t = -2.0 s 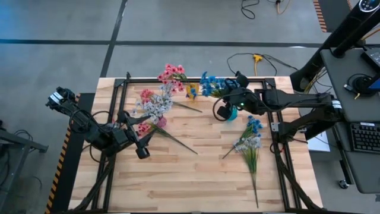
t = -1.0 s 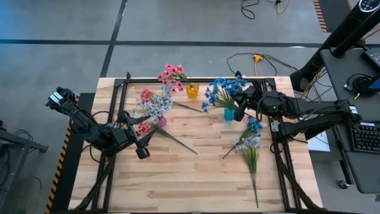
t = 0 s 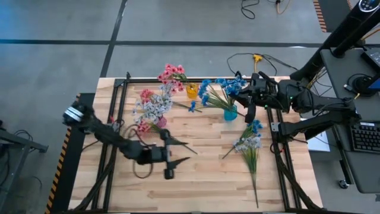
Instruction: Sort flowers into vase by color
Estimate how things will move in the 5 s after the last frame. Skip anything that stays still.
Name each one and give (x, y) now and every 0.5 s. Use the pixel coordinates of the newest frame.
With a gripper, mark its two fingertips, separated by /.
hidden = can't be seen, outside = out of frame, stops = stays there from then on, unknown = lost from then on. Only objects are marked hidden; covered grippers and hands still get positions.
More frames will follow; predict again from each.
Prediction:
blue flower bunch: (211, 100) (204, 102) (203, 105) (204, 105) (204, 104) (204, 103) (205, 107) (212, 112) (217, 114) (223, 109) (230, 104)
robot's left gripper: (189, 145)/(191, 157) (208, 138)/(212, 149) (218, 125)/(222, 135) (224, 118)/(226, 128) (226, 110)/(228, 121) (227, 110)/(228, 118) (227, 115)/(227, 115) (230, 124)/(230, 124) (231, 124)/(231, 124) (231, 123)/(232, 125) (231, 123)/(231, 135)
robot's right gripper: (228, 93)/(228, 93) (222, 95)/(222, 95) (221, 98)/(221, 98) (221, 100)/(221, 100) (221, 100)/(221, 100) (221, 101)/(221, 101) (223, 108)/(223, 102) (237, 124)/(237, 117) (229, 131)/(229, 124) (228, 129)/(228, 128) (234, 123)/(234, 123)

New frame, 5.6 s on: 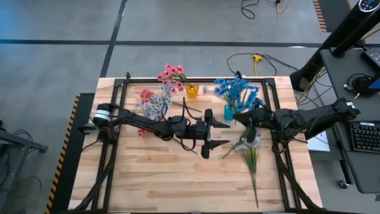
blue flower bunch: (239, 98) (245, 94) (252, 90) (249, 88) (245, 87) (242, 88) (242, 100) (239, 102) stops
robot's left gripper: (230, 128)/(230, 142) (222, 139)/(219, 153) (196, 131)/(195, 146) (167, 124)/(170, 138) (161, 120)/(164, 134) (161, 120)/(164, 134) (161, 120)/(165, 135) (161, 120)/(165, 135) (161, 120)/(165, 135) (161, 121)/(165, 135) (162, 125)/(165, 138)
robot's right gripper: (232, 116)/(232, 115) (237, 104)/(238, 104) (237, 104)/(238, 104) (233, 101)/(234, 101) (233, 98)/(233, 98) (232, 99)/(233, 98) (230, 102)/(234, 98) (229, 104)/(234, 99) (228, 105)/(236, 98) (229, 105)/(238, 99) (233, 108)/(242, 101)

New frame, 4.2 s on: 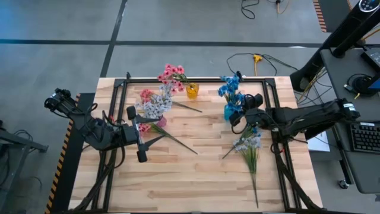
robot's left gripper: (161, 121)/(165, 135) (161, 122)/(165, 136) (162, 125)/(165, 139) (163, 131)/(166, 144) (162, 144)/(162, 157) (143, 160)/(143, 171) (145, 159)/(143, 170) (149, 163)/(147, 173) stops
robot's right gripper: (229, 105)/(237, 98) (231, 107)/(240, 100) (236, 107)/(245, 100) (241, 111)/(249, 105) (251, 111)/(260, 105) (255, 132)/(263, 128) (227, 169)/(228, 159) (189, 160)/(191, 149) (176, 145)/(180, 135) (172, 141)/(175, 132) (170, 141)/(173, 133)

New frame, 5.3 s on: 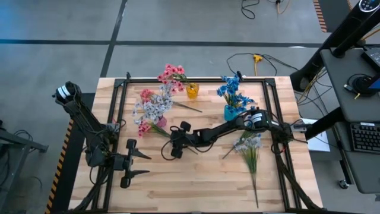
pink flower bunch: (157, 131) (163, 138) (172, 147) (180, 135) (192, 132) (197, 145) (196, 150) (202, 148) (211, 134) (213, 131) (214, 131)
robot's left gripper: (151, 160)/(149, 172) (150, 159)/(149, 170) (151, 155)/(151, 167) (178, 161)/(176, 173) (199, 156)/(198, 167) (209, 137)/(209, 149) (209, 137)/(209, 147) (209, 141)/(209, 142) (204, 132)/(204, 132) (203, 128)/(203, 128) (203, 128)/(203, 128)
robot's right gripper: (171, 140)/(172, 135) (174, 139)/(174, 138) (193, 145)/(193, 145) (206, 137)/(206, 137) (211, 133)/(211, 133) (204, 139)/(204, 139) (200, 140)/(200, 140) (199, 140)/(199, 139) (205, 136)/(204, 126) (199, 135)/(199, 121) (196, 127)/(197, 121)

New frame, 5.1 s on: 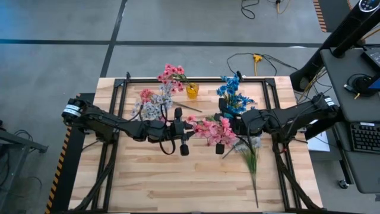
pink flower bunch: (214, 131) (217, 125) (215, 94) (206, 58) (200, 55) (199, 53) (197, 56) (196, 58) (195, 58) stops
robot's left gripper: (203, 128)/(203, 128) (202, 125)/(203, 131) (193, 135)/(194, 144) (185, 131)/(184, 142) (167, 87)/(169, 100) (164, 80)/(166, 91) (163, 80)/(165, 91) (163, 80)/(165, 91) (175, 108)/(175, 118) (177, 115)/(176, 125) (176, 114)/(175, 124)
robot's right gripper: (197, 125)/(197, 122) (199, 121)/(199, 120) (204, 86)/(204, 86) (191, 62)/(191, 62) (191, 62)/(191, 62) (192, 62)/(192, 62) (192, 66)/(192, 66) (190, 66)/(190, 66) (190, 66)/(190, 66) (190, 67)/(190, 67) (191, 69)/(191, 69)

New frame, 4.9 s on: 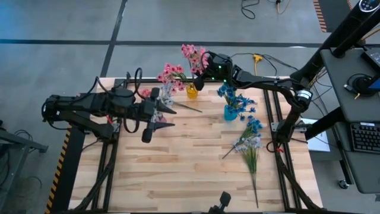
pink flower bunch: (194, 60) (189, 62) (183, 64) stops
robot's left gripper: (176, 114)/(175, 124) (177, 114)/(175, 124) (177, 114)/(175, 124) (180, 123)/(178, 133) (177, 137)/(175, 147) (175, 136)/(174, 147) (171, 144)/(168, 155) (179, 175)/(175, 185) (188, 183)/(184, 192) (189, 182)/(184, 192) (184, 178)/(180, 188)
robot's right gripper: (191, 69)/(191, 69) (190, 72)/(193, 67) (194, 74)/(198, 67) (206, 64)/(211, 56) (230, 86)/(235, 79) (237, 137)/(241, 130) (251, 166)/(259, 161) (246, 169)/(257, 164) (248, 166)/(258, 163) (248, 167)/(254, 165) (249, 168)/(249, 168)

